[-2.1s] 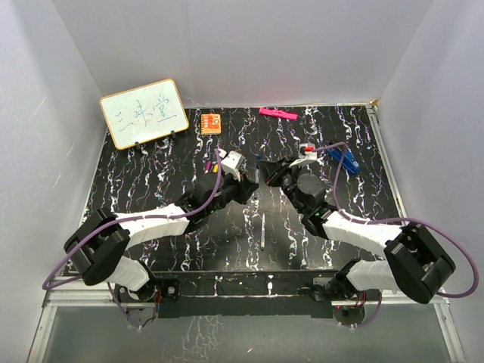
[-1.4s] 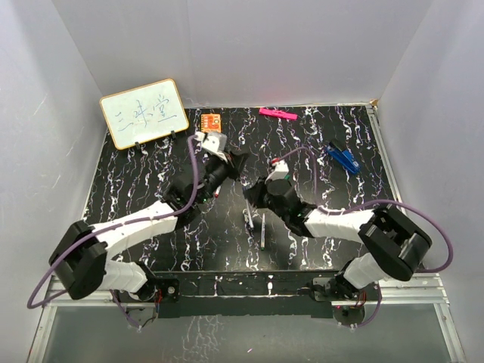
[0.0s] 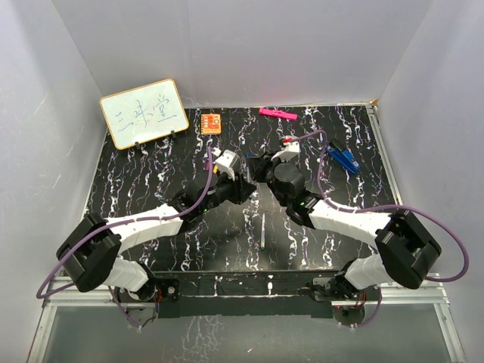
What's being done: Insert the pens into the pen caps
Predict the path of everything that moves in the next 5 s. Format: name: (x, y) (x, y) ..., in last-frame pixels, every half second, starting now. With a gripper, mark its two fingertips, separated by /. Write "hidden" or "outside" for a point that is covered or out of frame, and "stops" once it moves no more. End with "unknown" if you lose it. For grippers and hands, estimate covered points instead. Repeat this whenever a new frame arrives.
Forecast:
white pen with blue tip: (249, 176) (246, 170) hidden hidden hidden hidden (231, 185) hidden (231, 185) stops
blue pen cap: (250, 157) (252, 153) hidden hidden hidden hidden hidden (239, 171) stops
robot's left gripper: (252, 184)/(256, 186) (246, 179)/(246, 179) (235, 191)/(235, 192) (232, 187)/(233, 188) (229, 187)/(233, 188) (229, 187)/(234, 188) (230, 178)/(236, 179) (252, 205)/(263, 211) (254, 220)/(266, 227) (254, 228)/(265, 236) (253, 227)/(259, 231)
robot's right gripper: (249, 158)/(249, 158) (250, 154)/(268, 155) (268, 148)/(294, 153) (273, 147)/(300, 154) (272, 150)/(300, 153) (276, 150)/(304, 155) (285, 150)/(312, 159) (289, 152)/(315, 161) (293, 148)/(319, 159) stops

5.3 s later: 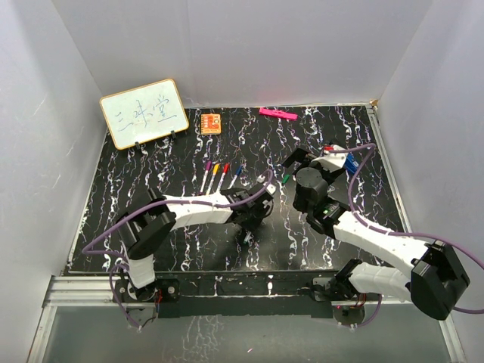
white pen with green tip: (253, 226) (248, 224) (233, 228) (234, 212) (234, 209) (232, 209) (231, 207) (230, 206) (230, 204) (241, 200) (261, 198)
green pen cap: (285, 179) (285, 179) (285, 179) hidden hidden hidden hidden hidden hidden hidden (282, 161)
robot's left gripper: (247, 223)/(253, 227) (247, 226)/(247, 227) (233, 230)/(233, 230) (232, 218)/(232, 218) (231, 215)/(231, 215) (229, 214)/(230, 214) (228, 213)/(229, 214) (227, 212)/(227, 212) (226, 211)/(226, 211) (242, 201)/(242, 201) (262, 199)/(263, 199)
robot's right gripper: (297, 148)/(322, 160) (297, 148)/(322, 161) (298, 155)/(311, 162) (291, 174)/(302, 178) (285, 173)/(296, 177) (283, 178)/(292, 181) (283, 175)/(289, 177) (284, 177)/(285, 177) (280, 178)/(281, 178) (277, 149)/(279, 149) (282, 156)/(284, 156)

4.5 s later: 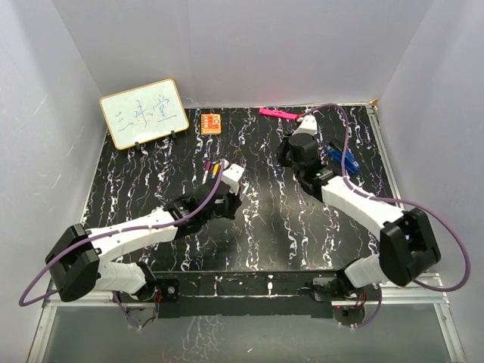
white pen with green tip: (240, 200) (260, 198) (268, 194) (269, 194) (270, 194) (270, 194) (269, 194) (269, 193) (268, 189) (265, 185) (255, 173)
green pen cap: hidden (282, 161) (280, 164) (279, 164) (278, 165) (278, 165) (277, 167) (275, 168) (273, 169) (270, 166) (255, 156)
robot's left gripper: (240, 201)/(240, 201) (261, 198)/(261, 199) (269, 195)/(269, 195) (270, 195)/(270, 195) (271, 195)/(271, 196) (271, 195)/(271, 195) (270, 194)/(270, 194) (270, 193)/(270, 194) (268, 186)/(268, 186) (265, 181)/(266, 181) (263, 179)/(263, 180)
robot's right gripper: (278, 149)/(279, 149) (282, 155)/(283, 155) (282, 160)/(282, 160) (282, 158)/(283, 158) (280, 160)/(280, 160) (279, 160)/(280, 160) (279, 163)/(279, 162) (276, 164)/(277, 164) (274, 166)/(274, 166) (270, 164)/(271, 164) (262, 167)/(263, 167)

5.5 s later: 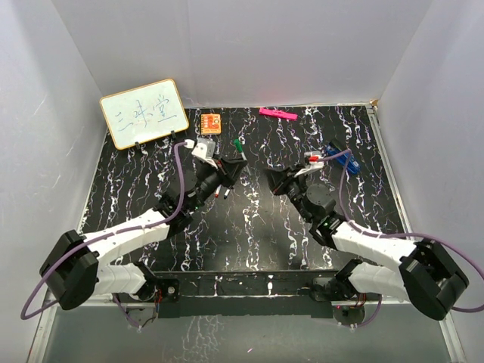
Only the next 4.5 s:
white pen with green tip: (244, 160) (248, 175) (249, 184) (251, 186) stops
green pen cap: (238, 145) (250, 160) (256, 168) (258, 172) stops
robot's left gripper: (245, 160)/(245, 160) (248, 175)/(248, 175) (250, 182)/(250, 182) (253, 186)/(253, 186) (249, 184)/(254, 185) (247, 172)/(254, 174) (186, 150)/(196, 149) (140, 158)/(162, 148) stops
robot's right gripper: (264, 168)/(265, 168) (278, 161)/(279, 160) (284, 154)/(285, 154) (283, 156)/(284, 156) (280, 158)/(281, 158) (282, 158)/(283, 158) (317, 150)/(324, 153) (336, 151)/(347, 158) (330, 150)/(350, 164) (330, 151)/(351, 165)

